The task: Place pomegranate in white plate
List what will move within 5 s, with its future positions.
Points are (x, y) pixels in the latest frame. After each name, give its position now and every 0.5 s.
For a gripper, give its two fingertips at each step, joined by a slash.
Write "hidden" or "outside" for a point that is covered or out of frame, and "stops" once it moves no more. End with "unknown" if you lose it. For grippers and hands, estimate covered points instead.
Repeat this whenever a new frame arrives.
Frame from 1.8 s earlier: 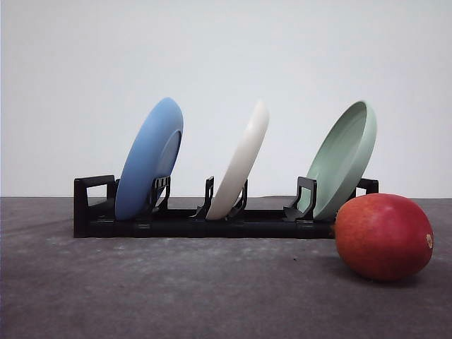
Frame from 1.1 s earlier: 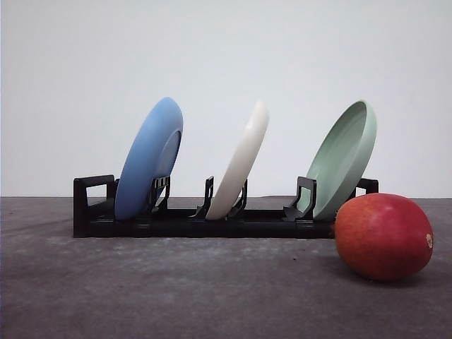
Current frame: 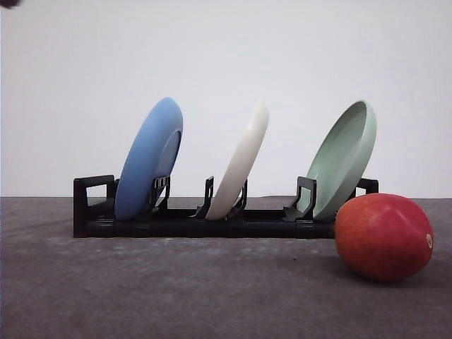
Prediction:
white plate: (239, 160) (239, 160) (239, 160) (239, 160) (239, 160) (235, 141) (231, 118) (201, 84) (156, 87) (156, 146) (177, 219)
robot's left gripper: (19, 2)/(20, 2) (62, 16)/(81, 3) (158, 7)/outside (234, 97)/(259, 96) (261, 138)/(280, 138) (267, 144)/(268, 143) (258, 74)/(259, 74) (246, 9)/(247, 8) outside (242, 114)/(243, 114) (281, 210)/(282, 211)

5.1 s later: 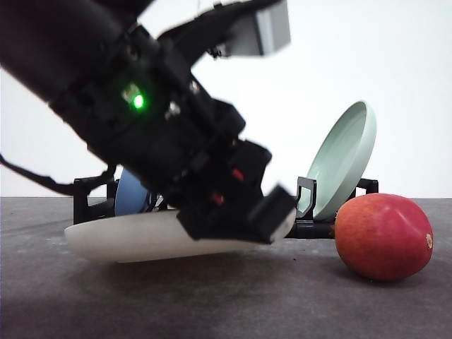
white plate: (181, 233) (180, 251) (179, 264) stops
red pomegranate: (383, 237) (383, 237) (383, 237) (383, 237) (383, 237) (383, 237) (383, 237) (383, 237) (296, 167) (246, 181) (204, 217)
robot's left gripper: (279, 235)/(280, 236) (278, 244)/(290, 255) (255, 226)/(279, 236) (125, 116)/(143, 104) outside/(14, 94) outside/(7, 95) stops
robot's right gripper: outside outside outside outside outside (370, 128)/(415, 144) (332, 198)/(384, 202) (351, 243)/(392, 242) (267, 155)/(304, 172) (158, 193)/(199, 203) (156, 219)/(206, 228)

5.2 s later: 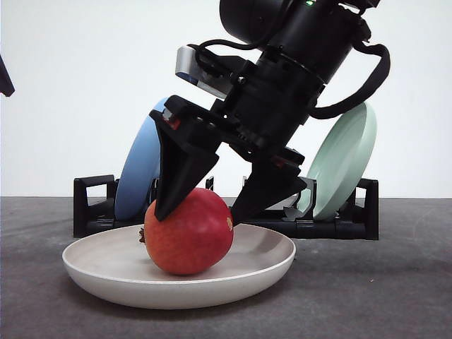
robot's left gripper: outside/(7, 95) outside/(7, 95) outside/(7, 95) outside outside outside outside outside outside stops
robot's right gripper: (151, 219)/(208, 229) (180, 128)/(225, 148) (356, 126)/(398, 145) (418, 124)/(419, 125) (419, 123)/(420, 123) (419, 123)/(420, 123) (419, 123)/(420, 123) (418, 122)/(419, 122) (418, 121)/(419, 122) (418, 121)/(419, 122) outside

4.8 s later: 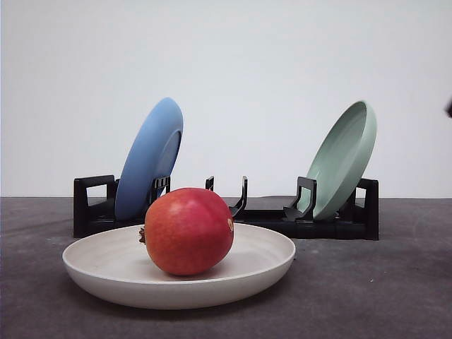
robot's right gripper: (435, 111)/(436, 112) outside outside outside stops

